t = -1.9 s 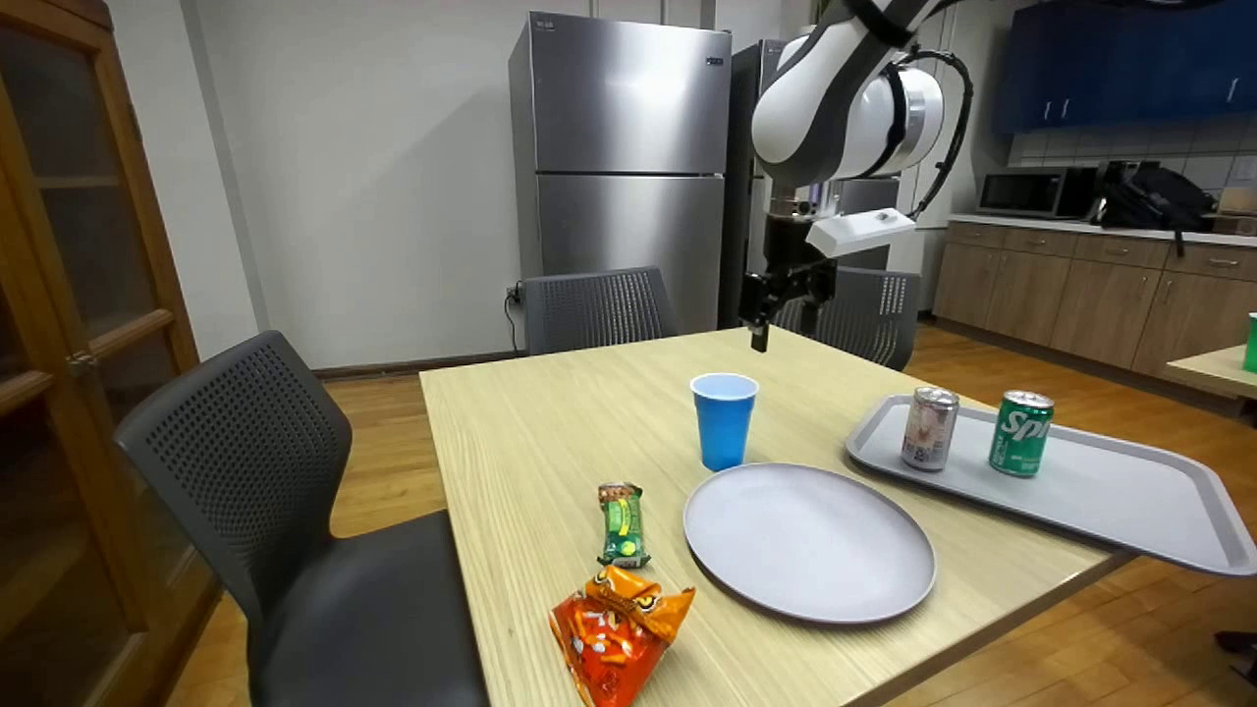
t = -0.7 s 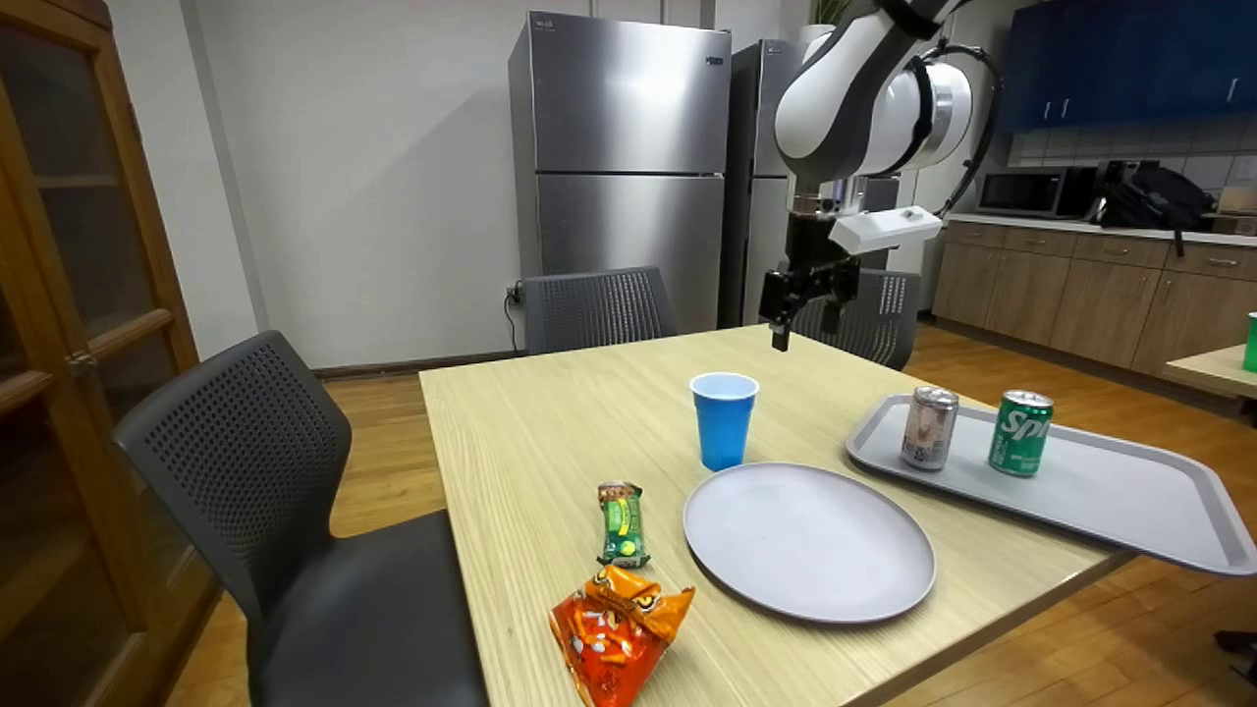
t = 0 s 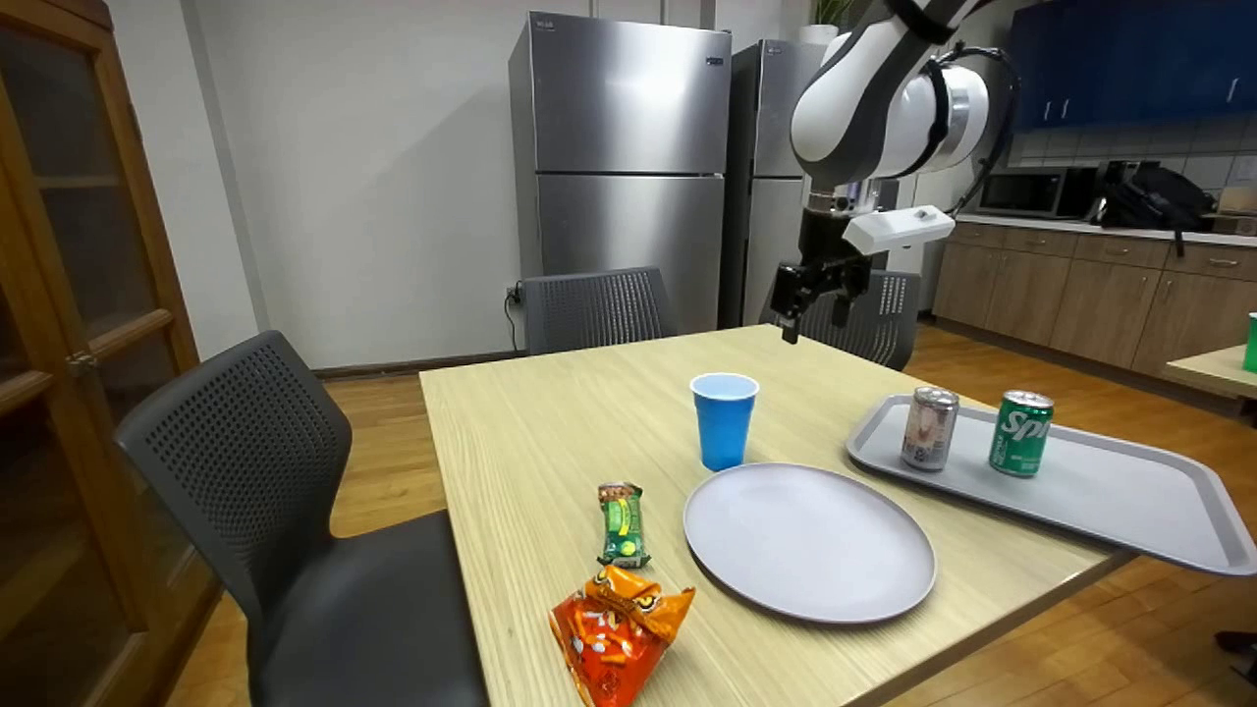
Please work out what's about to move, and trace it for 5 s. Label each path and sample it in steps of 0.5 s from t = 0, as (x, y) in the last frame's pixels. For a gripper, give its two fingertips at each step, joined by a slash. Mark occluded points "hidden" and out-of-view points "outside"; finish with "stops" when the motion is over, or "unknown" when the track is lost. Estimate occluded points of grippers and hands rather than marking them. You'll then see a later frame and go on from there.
gripper: (835, 325)/(793, 342) (871, 319)/(829, 335) (909, 322)/(866, 337) (932, 339)/(886, 352) (946, 364)/(900, 378) (946, 380)/(901, 394) (951, 391)/(906, 406) (958, 402)/(912, 416) (958, 403)/(912, 417) (948, 407)/(917, 417) (936, 402)/(905, 410)

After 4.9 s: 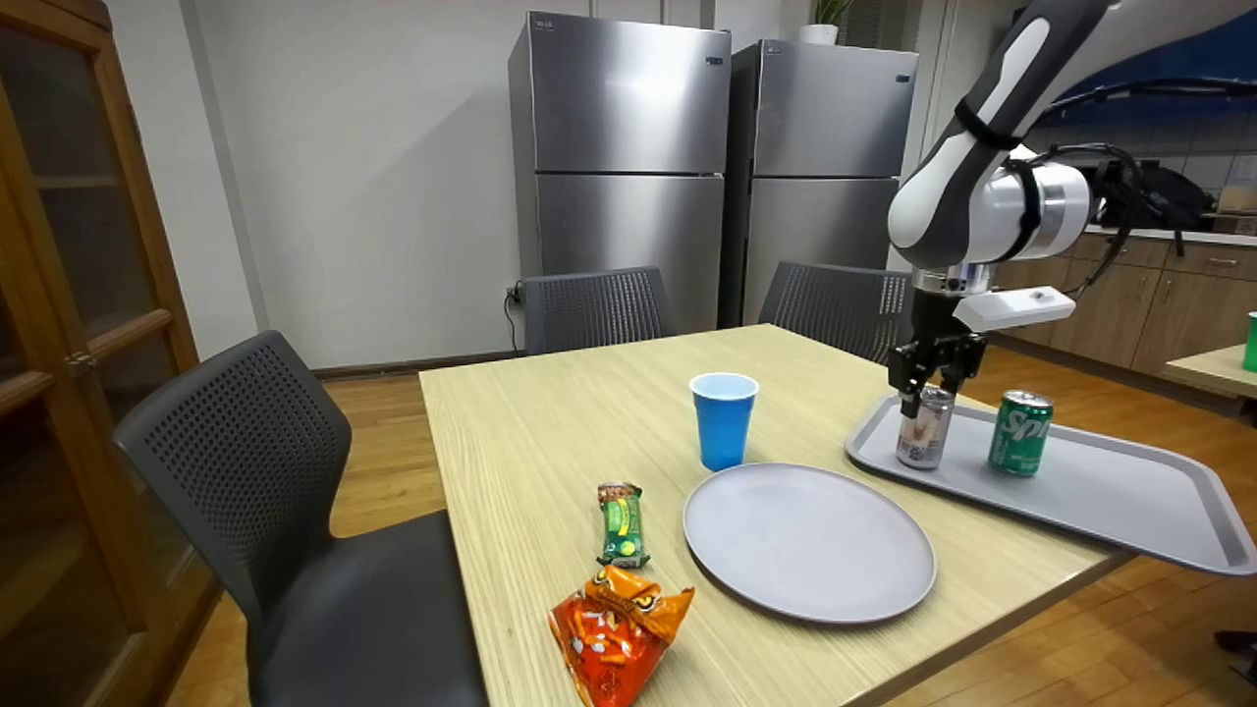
silver soda can: (925, 426) (888, 384) (864, 385) (840, 391) (798, 418) (778, 445) (783, 468) (779, 483) (773, 493) (765, 497) (758, 501)
gripper: (944, 407)/(913, 416) (908, 367)/(879, 373) (878, 345)/(855, 353) (851, 367)/(835, 379) (804, 390)/(794, 407) (779, 412)/(778, 435) (782, 433)/(783, 458) (774, 448)/(777, 475) (767, 457)/(772, 486) (756, 462)/(758, 492) (753, 462)/(754, 497)

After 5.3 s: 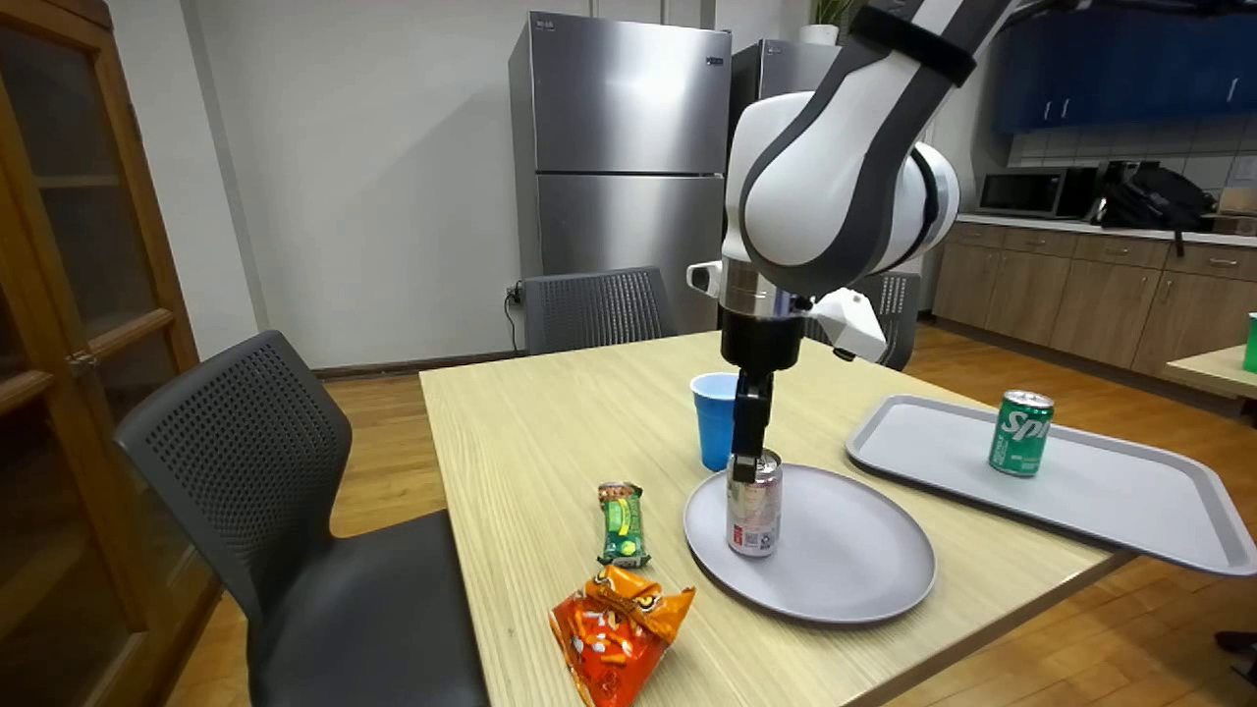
gripper: (747, 435)/(746, 479) (741, 377)/(731, 407) (767, 314)/(754, 335) (826, 287)/(810, 306) (837, 283)/(821, 302) (856, 291)/(835, 309) (931, 298)/(894, 314) (994, 303)/(946, 319) (1039, 321)/(981, 334) stops

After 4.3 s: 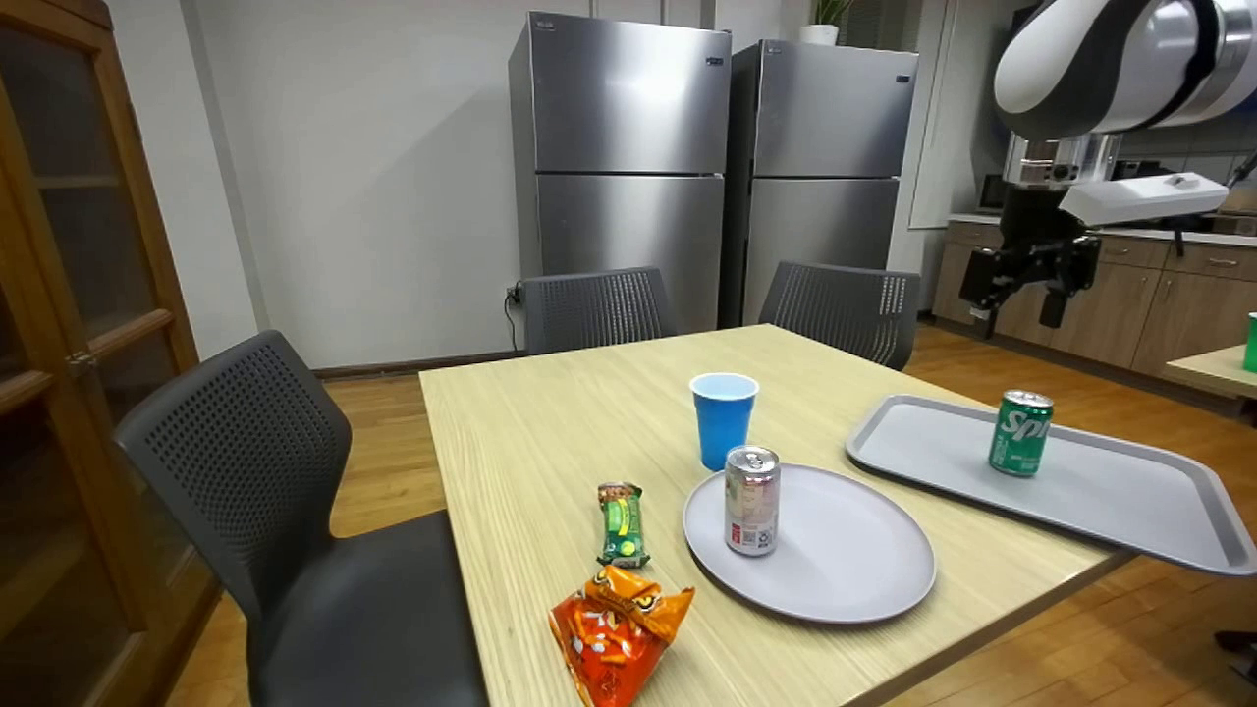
gripper: (1046, 324)/(987, 338) (1045, 324)/(986, 338) (1051, 336)/(992, 349) (1073, 353)/(1013, 365) (1075, 370)/(1014, 382) (1070, 376)/(1011, 389) (1067, 386)/(1008, 398) (1057, 400)/(998, 410) (1058, 407)/(999, 417) (1055, 418)/(1007, 426) (1051, 421)/(1011, 428)

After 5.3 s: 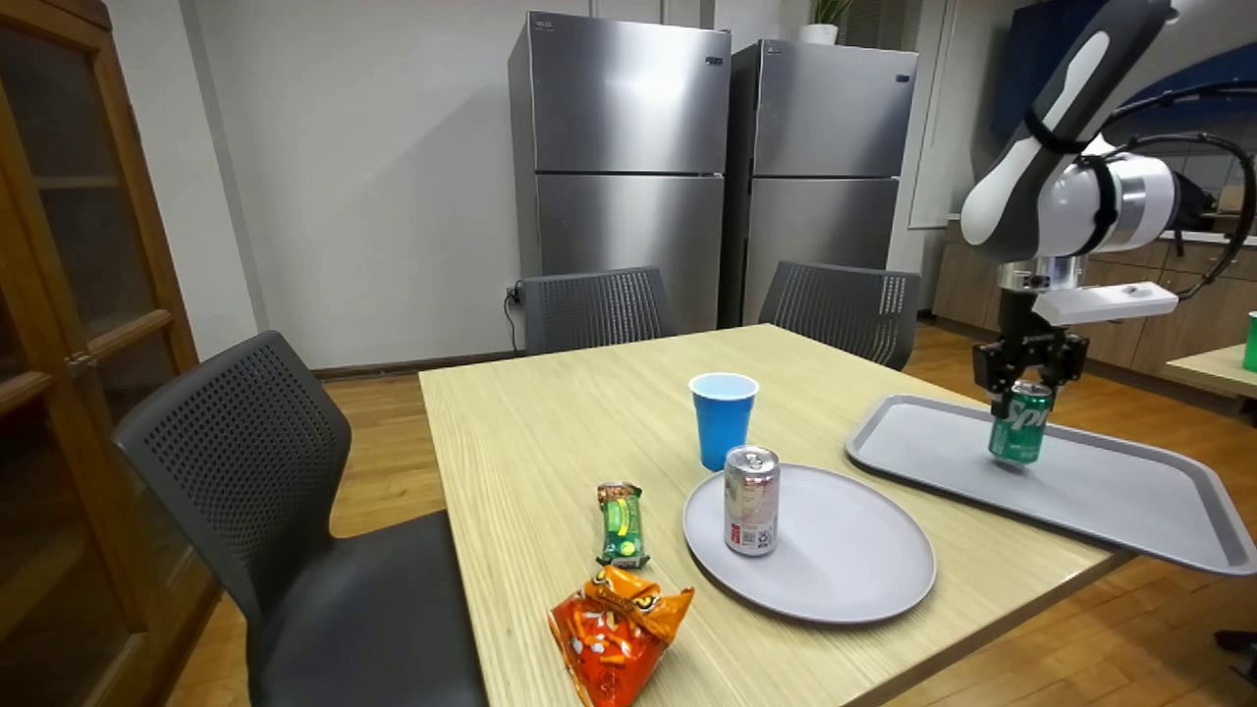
green Sprite can: (1019, 422) (1005, 391) (977, 389) (946, 403) (918, 422) (891, 441) (879, 457) (875, 471) (870, 485) stops
gripper: (1043, 410)/(1005, 417) (1030, 374)/(995, 382) (999, 372)/(967, 381) (958, 386)/(931, 398) (924, 405)/(906, 422) (891, 420)/(886, 441) (878, 434)/(882, 459) (874, 451)/(878, 479) (869, 459)/(876, 490) (868, 435)/(879, 479) (877, 397)/(876, 437)

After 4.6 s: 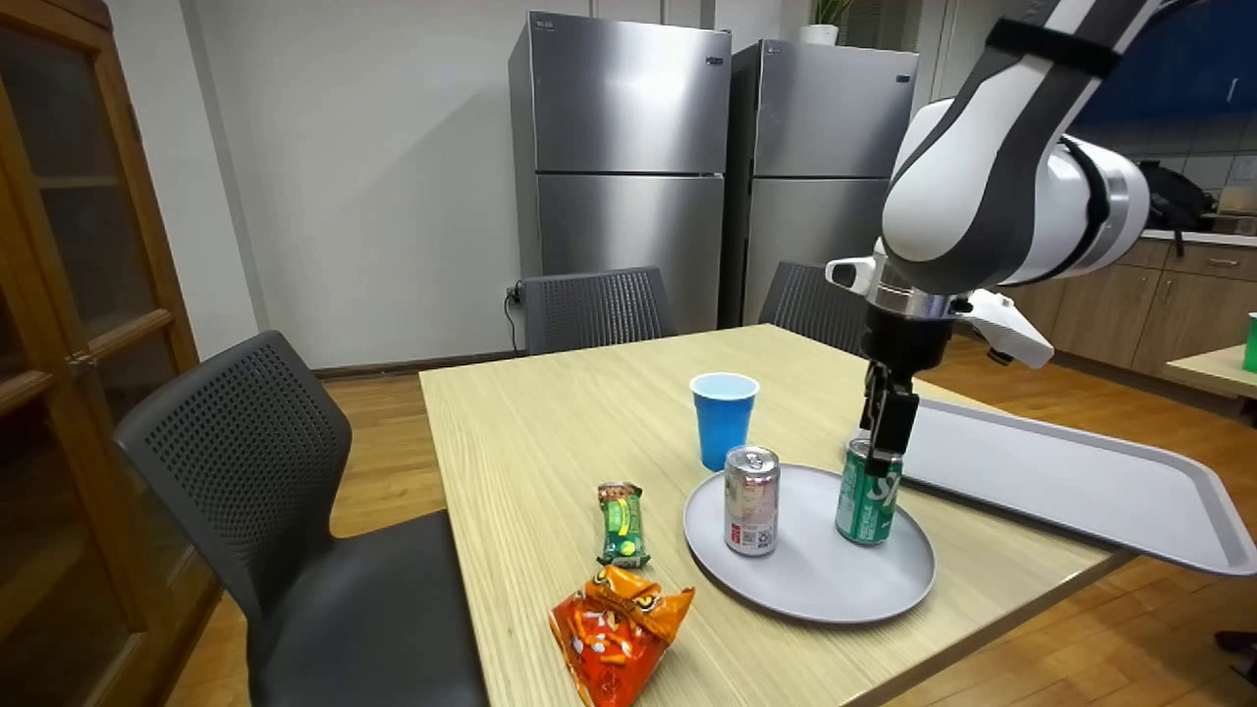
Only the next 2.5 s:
gripper: (867, 429)/(877, 473) (885, 389)/(880, 427) (934, 355)/(909, 385) (973, 335)/(935, 361) (1019, 321)/(970, 342) (1035, 319)/(983, 339)

